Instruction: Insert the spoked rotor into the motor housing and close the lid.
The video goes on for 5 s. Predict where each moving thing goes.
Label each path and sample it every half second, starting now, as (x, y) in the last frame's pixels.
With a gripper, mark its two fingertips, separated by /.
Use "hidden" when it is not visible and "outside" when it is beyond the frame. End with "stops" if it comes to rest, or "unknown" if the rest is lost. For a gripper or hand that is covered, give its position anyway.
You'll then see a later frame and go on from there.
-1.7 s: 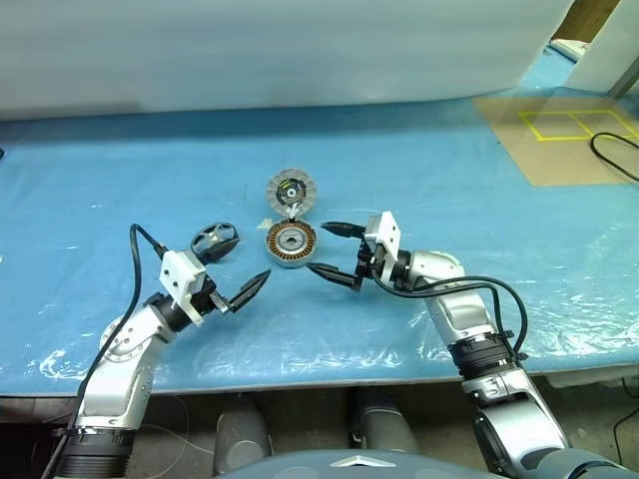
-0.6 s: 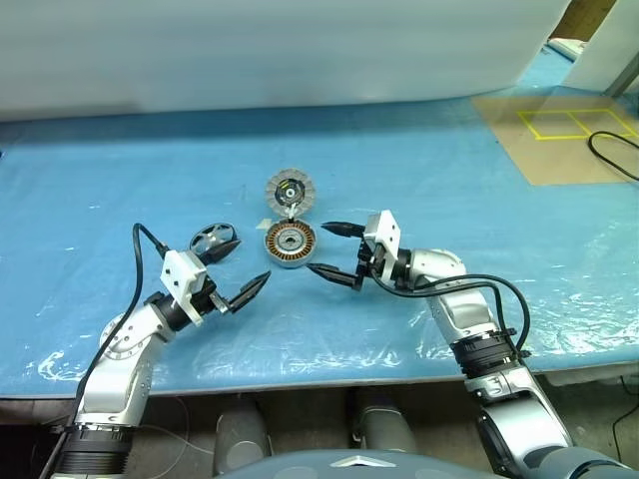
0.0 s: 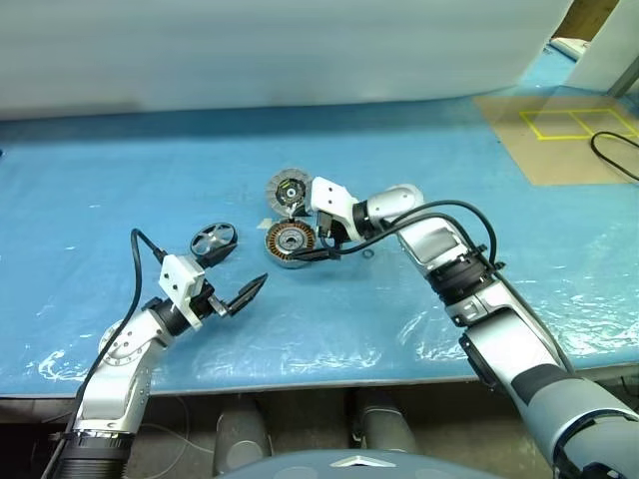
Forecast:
motor housing with copper coils: (291, 243) (289, 243) (289, 244) (289, 251) (288, 262) (287, 267) stops
round silver motor lid: (291, 193) (289, 193) (289, 193) (287, 198) (286, 208) (286, 213) stops
left gripper: (238, 243)/(268, 273) (235, 248)/(267, 278) (234, 250)/(267, 279) (234, 247)/(267, 277) (233, 249)/(266, 279) (234, 258)/(266, 289) (242, 258)/(272, 291) (247, 258)/(276, 292) stops
right gripper: (291, 214)/(287, 256) (288, 229)/(287, 268) (288, 241)/(289, 271) (292, 250)/(293, 271) (292, 261)/(294, 287) (288, 264)/(290, 305) (303, 240)/(303, 279) (340, 222)/(327, 254) (369, 236)/(351, 262) (376, 239)/(360, 266) (373, 241)/(358, 270)

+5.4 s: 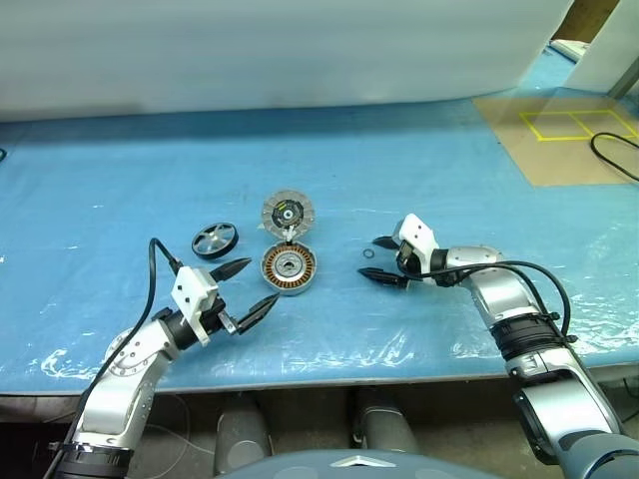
small black ring washer: (368, 253) (360, 252) (327, 245) (290, 253) (288, 261) (288, 263) (287, 263) (286, 264) (285, 264) hidden (286, 264)
right gripper: (371, 242)/(356, 270) (360, 246)/(356, 256) (324, 242)/(323, 249) (287, 246)/(288, 259) (288, 253)/(287, 266) (289, 255)/(287, 268) (288, 255)/(286, 268) (284, 251)/(281, 271) (281, 248)/(275, 271) (278, 257)/(275, 265) (279, 259)/(278, 264)

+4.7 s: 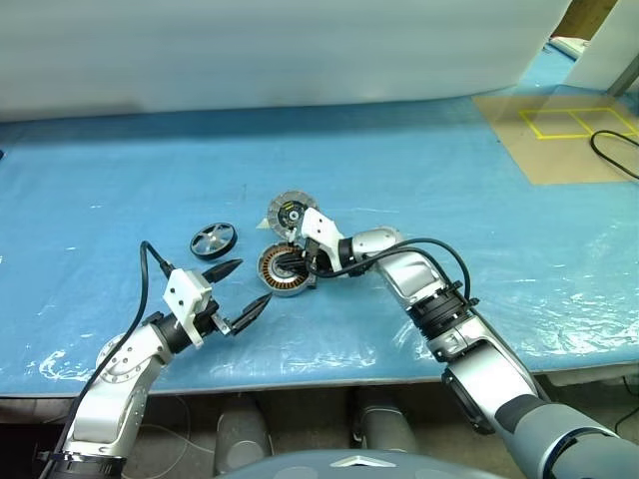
left gripper: (243, 259)/(273, 292) (243, 259)/(273, 292) (245, 258)/(275, 292) (245, 260)/(274, 294) (229, 249)/(261, 278) (223, 234)/(247, 264) (218, 220)/(233, 249) (219, 210)/(226, 239) (220, 214)/(227, 243) (220, 218)/(227, 247) (221, 222)/(226, 243)
right gripper: (277, 259)/(276, 264) (280, 258)/(279, 263) (283, 258)/(282, 263) (282, 256)/(281, 260) (288, 244)/(288, 249) (293, 253)/(293, 257) (298, 262)/(298, 266) (303, 268)/(302, 272) (304, 271)/(304, 275) stops

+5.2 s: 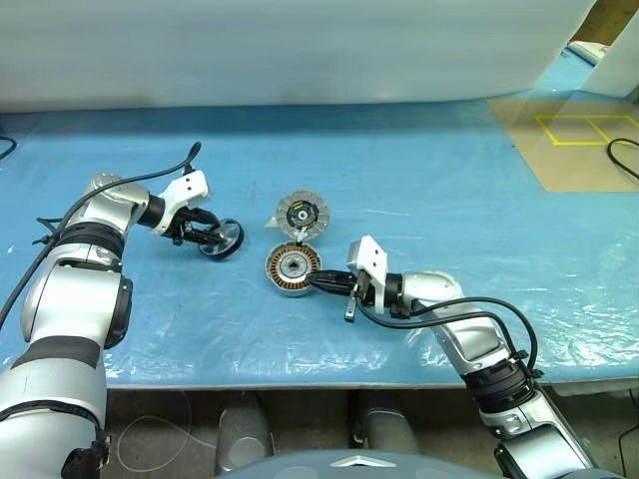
spoked rotor: (221, 238) (220, 239) (221, 240) (229, 240) (251, 234) (273, 238) (289, 242) (288, 251) (289, 255) (290, 255) (294, 259)
left gripper: (221, 225)/(226, 241) (218, 227)/(223, 243) (220, 228)/(223, 245) (228, 230)/(229, 244) (249, 222)/(248, 238) (272, 229)/(270, 244) (285, 232)/(285, 247) (284, 239)/(285, 256) (286, 244)/(286, 260) stops
right gripper: (306, 275)/(306, 279) (305, 277)/(305, 281) (305, 277)/(305, 281) (307, 275)/(307, 279) (319, 268)/(319, 272) (327, 263)/(327, 267) (329, 262)/(329, 266) (330, 263)/(330, 267) (332, 276)/(332, 280) stops

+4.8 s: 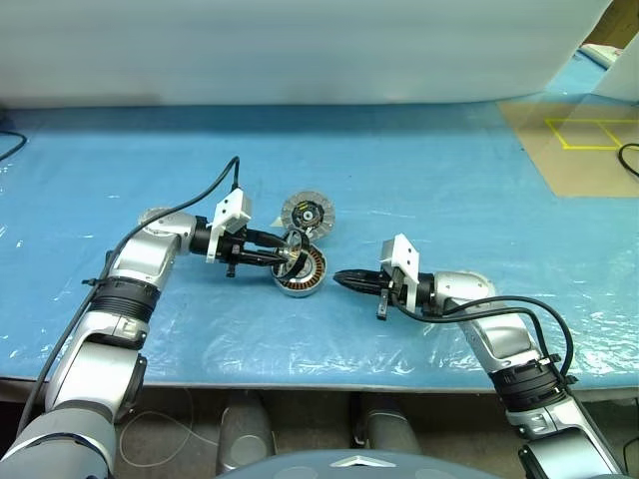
round silver motor lid: (308, 216) (307, 216) (307, 216) (306, 217) (305, 218) (303, 221) (301, 224) (301, 224) (303, 223) (308, 224) (314, 236)
spoked rotor: (291, 255) (299, 265) (297, 265) (297, 267) (297, 269) (296, 273) (296, 276) (296, 276) (297, 275) stops
left gripper: (288, 244)/(289, 260) (286, 237)/(291, 267) (299, 244)/(301, 256) (304, 251)/(304, 255) (304, 256)/(304, 260) (302, 261)/(302, 265) (283, 255)/(284, 258) (267, 226)/(269, 229) (275, 204)/(276, 208) (303, 204)/(304, 208) (309, 224)/(309, 228)
right gripper: (333, 275)/(333, 279) (333, 273)/(333, 277) (334, 273)/(334, 277) (334, 272)/(334, 276) (332, 272)/(332, 276) (330, 269)/(330, 273) (327, 255)/(327, 259) (328, 258)/(328, 262) (327, 270)/(327, 274) (326, 274)/(326, 278) (343, 282)/(343, 286)

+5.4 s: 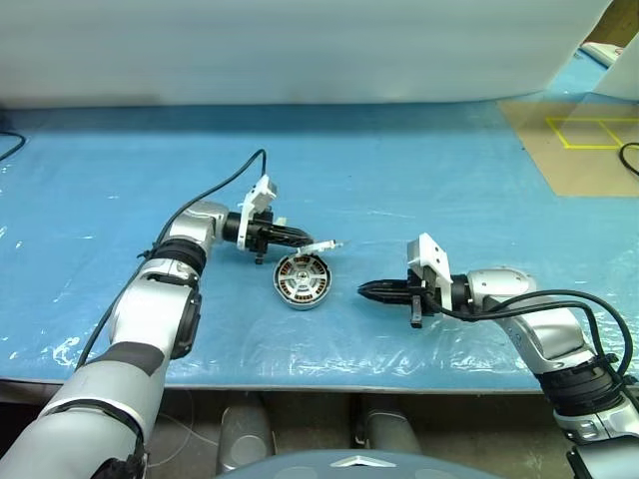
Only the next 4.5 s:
motor housing with copper coils: (303, 280) (303, 280) (303, 281) (303, 277) (301, 277) (298, 277) (294, 278) (288, 279) (286, 277) (285, 275)
round silver motor lid: (319, 246) (318, 263) (315, 275) (315, 269) (312, 266) (310, 267) (303, 270) (293, 272) (289, 271) (286, 270)
left gripper: (313, 239)/(313, 243) (324, 249)/(323, 253) (317, 279)/(315, 283) (316, 266)/(316, 270) (293, 261)/(294, 264) (269, 262)/(270, 265) (258, 262)/(259, 265) stops
right gripper: (357, 288)/(357, 292) (359, 282)/(359, 286) (356, 275)/(356, 279) (342, 249)/(335, 268) (325, 241)/(314, 272) (310, 243)/(299, 279) (298, 248)/(290, 283) (287, 251)/(280, 285) (284, 250)/(275, 283) (282, 249)/(271, 280)

